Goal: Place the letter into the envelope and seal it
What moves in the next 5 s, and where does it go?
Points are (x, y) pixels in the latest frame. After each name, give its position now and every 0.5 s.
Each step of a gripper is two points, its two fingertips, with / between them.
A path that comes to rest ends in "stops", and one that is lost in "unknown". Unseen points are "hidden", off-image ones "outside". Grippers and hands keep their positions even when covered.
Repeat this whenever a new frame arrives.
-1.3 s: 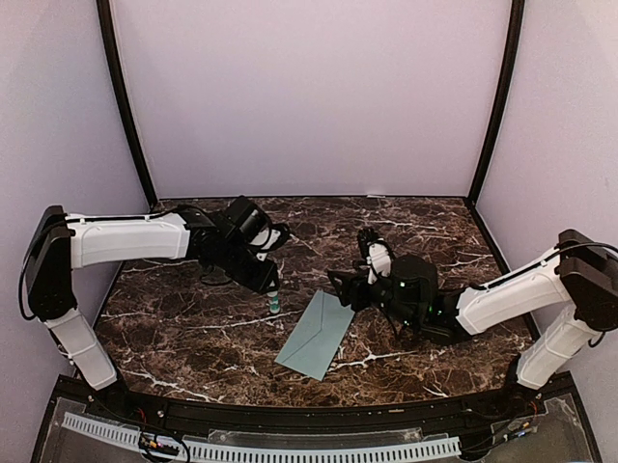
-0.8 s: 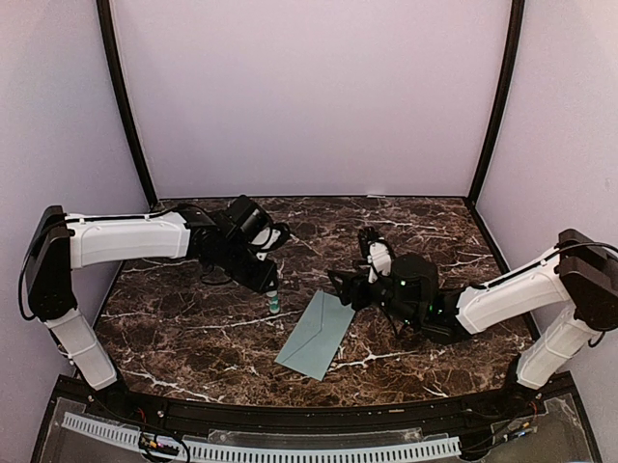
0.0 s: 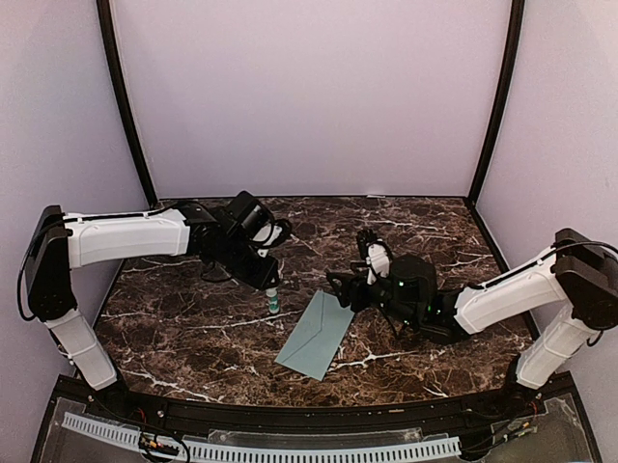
robot's left gripper: (269, 280)/(277, 283) (267, 281)/(275, 285) (266, 281)/(273, 284) (266, 282)/(273, 285) (269, 284)/(277, 287) (270, 282)/(277, 286) (269, 282)/(277, 286) (267, 286)/(275, 290) (270, 289)/(277, 292) (274, 290)/(281, 294) (277, 291)/(284, 295)

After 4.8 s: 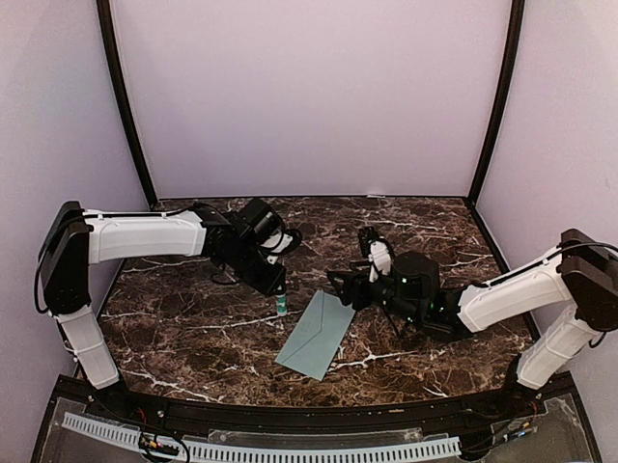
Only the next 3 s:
robot's left gripper: (275, 291)/(282, 295) (277, 291)/(284, 294) (261, 305)/(280, 317) (264, 273)/(290, 286) (227, 226)/(255, 224) (129, 254)/(154, 241) (112, 250)/(142, 241)
robot's right gripper: (329, 273)/(350, 264) (330, 272)/(351, 264) (332, 269)/(354, 261) (335, 266)/(360, 257) (376, 222)/(409, 221) (477, 222)/(508, 230) (478, 233)/(511, 237)

